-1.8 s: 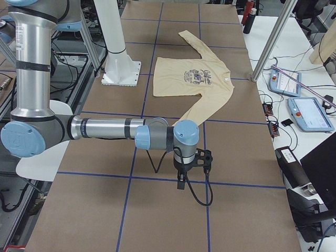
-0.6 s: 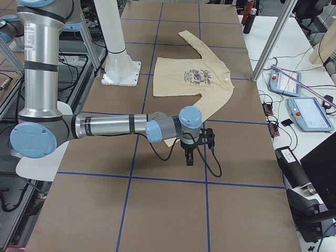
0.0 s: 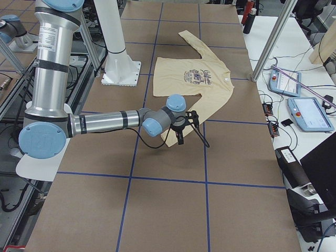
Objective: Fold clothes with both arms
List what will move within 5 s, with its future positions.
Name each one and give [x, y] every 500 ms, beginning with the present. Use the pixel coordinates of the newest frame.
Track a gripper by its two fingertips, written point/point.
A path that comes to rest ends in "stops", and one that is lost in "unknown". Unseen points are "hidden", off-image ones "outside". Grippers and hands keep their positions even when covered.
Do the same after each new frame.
robot's right gripper: [177, 129]/[180, 143] [169, 134]/[173, 147] [173, 137]/[176, 150] [171, 137]/[174, 150] [169, 134]/[172, 147] [168, 134]/[171, 146] [166, 135]/[169, 146] [165, 136]/[168, 148] [165, 138]/[168, 147] [167, 134]/[169, 139] [171, 131]/[172, 134]

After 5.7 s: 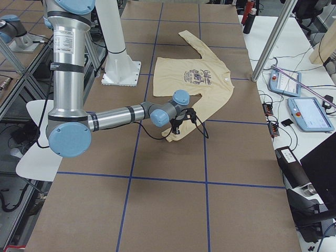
yellow long-sleeve shirt: [194, 84] [194, 84] [194, 84] [194, 84] [194, 84] [194, 82] [194, 80] [194, 77] [194, 74] stops
robot's right gripper: [173, 132]/[173, 132] [172, 133]/[173, 136] [170, 130]/[173, 142] [168, 131]/[170, 142] [167, 135]/[169, 142] [170, 134]/[170, 135] [183, 115]/[183, 115] [198, 83]/[198, 83] [208, 54]/[209, 54] [211, 44]/[211, 45] [209, 52]/[209, 53]

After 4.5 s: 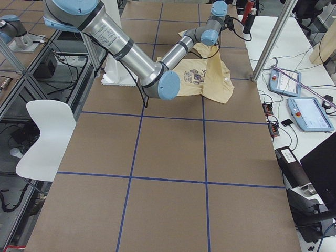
robot's left gripper: outside outside outside outside outside outside [194, 4]/[195, 8] [186, 18]/[187, 22] [184, 23]/[186, 28] [183, 28]/[183, 32] [183, 29]/[183, 33]
robot's right gripper: [212, 44]/[212, 44] [209, 52]/[209, 52] [208, 51]/[209, 51] [207, 41]/[210, 47] [207, 39]/[210, 48] [207, 50]/[208, 60] [200, 66]/[203, 74] [197, 74]/[201, 83] [194, 77]/[197, 87] stops

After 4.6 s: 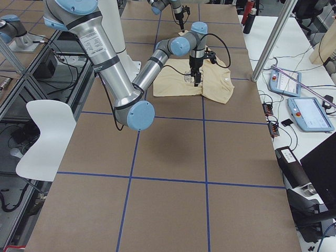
robot's left gripper: [183, 28]/[183, 33] [183, 29]/[184, 33] [183, 31]/[184, 35] [183, 31]/[184, 35] [183, 31]/[183, 34] [183, 33]/[183, 34] [183, 32]/[183, 32] [186, 29]/[186, 29] [198, 23]/[198, 23] [198, 31]/[198, 31] [203, 54]/[203, 54]
robot's right gripper: [192, 77]/[196, 86] [192, 77]/[195, 87] [192, 77]/[195, 86] [191, 77]/[195, 86] [191, 77]/[194, 86] [191, 77]/[194, 86] [190, 79]/[194, 88] [185, 87]/[188, 96] [178, 94]/[180, 104] stops

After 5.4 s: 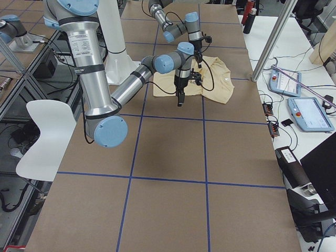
robot's left gripper: [200, 68]/[200, 68] [193, 73]/[193, 74] [188, 77]/[188, 77] [188, 73]/[188, 75] [183, 64]/[184, 66] [178, 53]/[179, 55] stops
robot's right gripper: [177, 97]/[179, 106] [177, 97]/[180, 106] [178, 97]/[180, 107] [180, 96]/[182, 106] [176, 87]/[177, 97] [163, 86]/[163, 96] [155, 90]/[155, 99] [155, 90]/[155, 98] [154, 93]/[154, 98] [154, 93]/[154, 97] [155, 95]/[155, 95]

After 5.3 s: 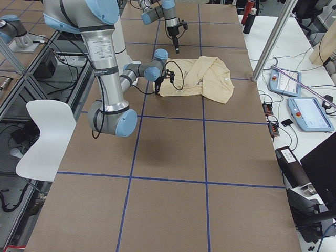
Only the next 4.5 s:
robot's left gripper: [177, 51]/[178, 54] [166, 53]/[167, 58] [157, 54]/[158, 60] [158, 54]/[158, 60] [159, 54]/[160, 60] [160, 54]/[160, 60] [159, 56]/[160, 61] stops
robot's right gripper: [156, 94]/[156, 94] [158, 90]/[158, 90] [160, 89]/[160, 89] stops

